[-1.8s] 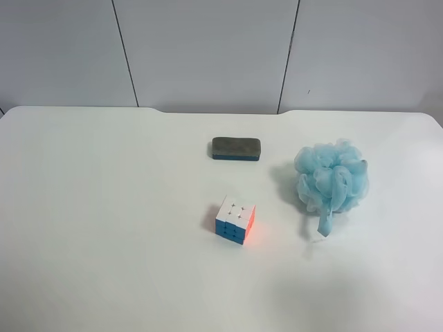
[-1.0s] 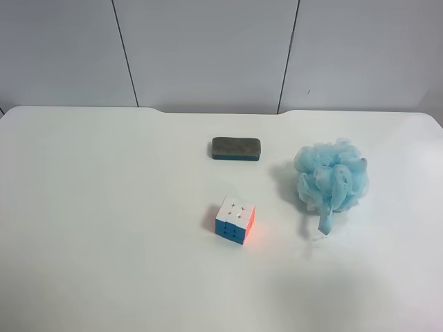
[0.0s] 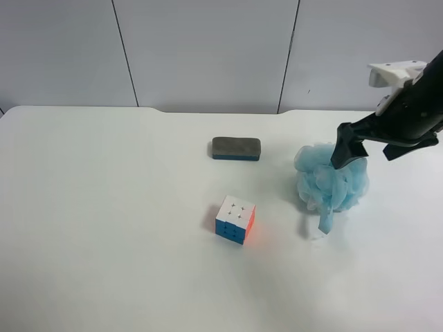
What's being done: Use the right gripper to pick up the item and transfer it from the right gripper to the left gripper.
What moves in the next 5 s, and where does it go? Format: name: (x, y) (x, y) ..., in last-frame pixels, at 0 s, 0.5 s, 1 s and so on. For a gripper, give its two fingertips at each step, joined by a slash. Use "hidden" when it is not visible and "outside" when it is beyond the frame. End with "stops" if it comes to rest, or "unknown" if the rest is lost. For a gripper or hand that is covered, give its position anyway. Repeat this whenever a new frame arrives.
light blue mesh bath sponge: (332, 178) (332, 179) (323, 169) (315, 160) (306, 150) (247, 143) (191, 143) (152, 148) (127, 144) (121, 147) (130, 154)
right gripper: (336, 168)/(389, 160) (321, 181)/(367, 173) (319, 168)/(351, 164) (316, 155)/(336, 156) (314, 142)/(320, 148) (259, 135)/(266, 141) (206, 132)/(212, 138) (167, 139)/(172, 143) (140, 138)/(144, 141) (129, 138)/(133, 140) (121, 141)/(138, 135)
left gripper: outside outside outside outside outside outside outside outside (122, 200)/(80, 124) (124, 183)/(99, 137) (122, 169)/(114, 154)

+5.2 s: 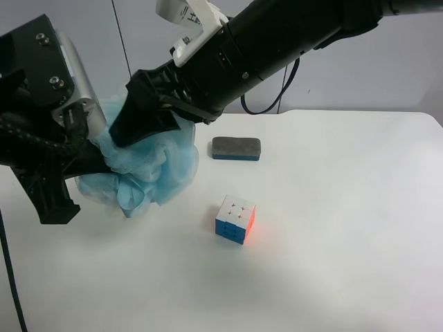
light blue mesh bath sponge: (135, 156) (138, 155) (141, 154) (143, 154) (144, 154) (144, 154) (144, 154) (144, 154) (142, 153) (143, 166) (144, 175)
right gripper: (115, 144)/(142, 131) (174, 157)/(184, 142) (232, 170)/(227, 154) (314, 211)/(315, 170) (398, 268)/(425, 187) outside outside outside outside outside outside
left gripper: (118, 167)/(115, 159) (119, 167)/(115, 159) (119, 167)/(116, 159) (120, 167)/(116, 159) (120, 167)/(116, 159) (120, 167)/(116, 159) (120, 167)/(116, 159) (120, 167)/(116, 159) (119, 165)/(116, 158) (129, 176)/(132, 168) (139, 184)/(145, 174)

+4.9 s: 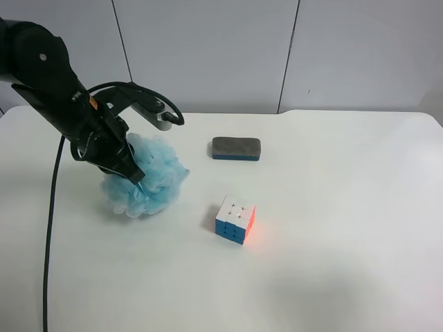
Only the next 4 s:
left gripper: (137, 183)/(143, 176) (145, 186)/(150, 165) (131, 177)/(134, 148) (70, 154)/(53, 118) outside outside outside outside outside

